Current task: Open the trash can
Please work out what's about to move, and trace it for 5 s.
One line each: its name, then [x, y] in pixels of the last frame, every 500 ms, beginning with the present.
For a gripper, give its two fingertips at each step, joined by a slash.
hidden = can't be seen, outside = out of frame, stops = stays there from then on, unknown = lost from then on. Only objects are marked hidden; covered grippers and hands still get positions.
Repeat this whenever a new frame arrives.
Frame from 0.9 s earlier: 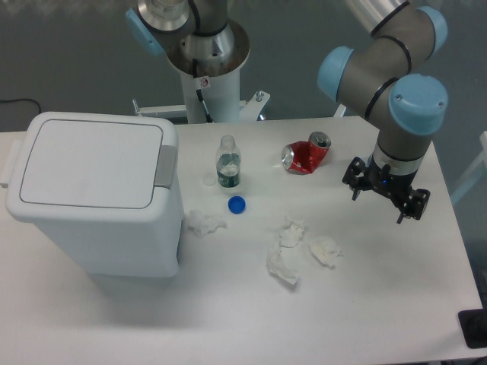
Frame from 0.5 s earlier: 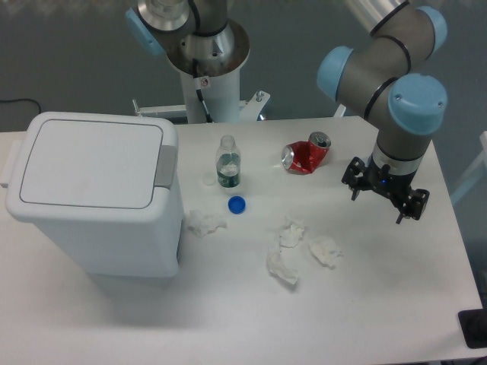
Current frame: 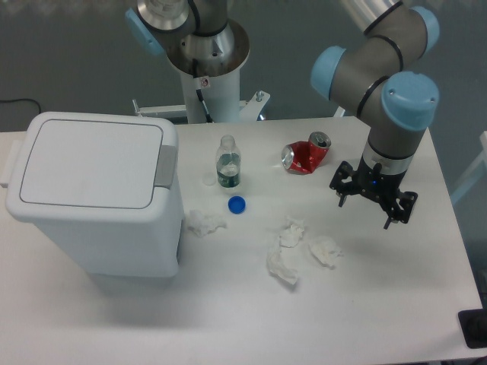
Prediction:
gripper: [394, 219]/[351, 199] [383, 211]/[334, 202] [358, 198]/[305, 199] [312, 195]/[259, 198] [275, 169]/[221, 168] [250, 168]/[196, 164] [241, 171]/[189, 167] [230, 168]/[178, 163] [229, 169]/[176, 164] [229, 172]/[178, 167] [229, 173]/[177, 168]

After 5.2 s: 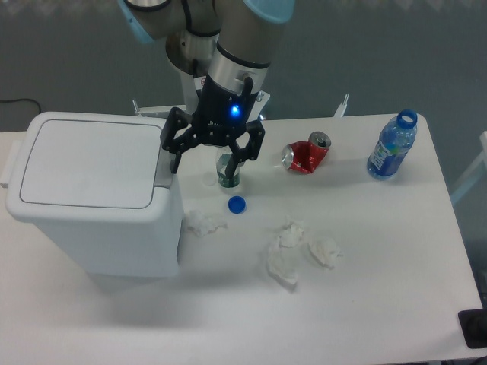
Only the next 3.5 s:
white trash can lid: [91, 163] [91, 163] [91, 163] [91, 163] [91, 163] [77, 154] [35, 129] [22, 129]
gripper: [229, 173]/[177, 168] [229, 173]/[178, 169] [229, 174]/[178, 170] [229, 174]/[178, 170] [229, 174]/[178, 170] [229, 175]/[178, 171] [229, 173]/[178, 169] [238, 178]/[184, 173]

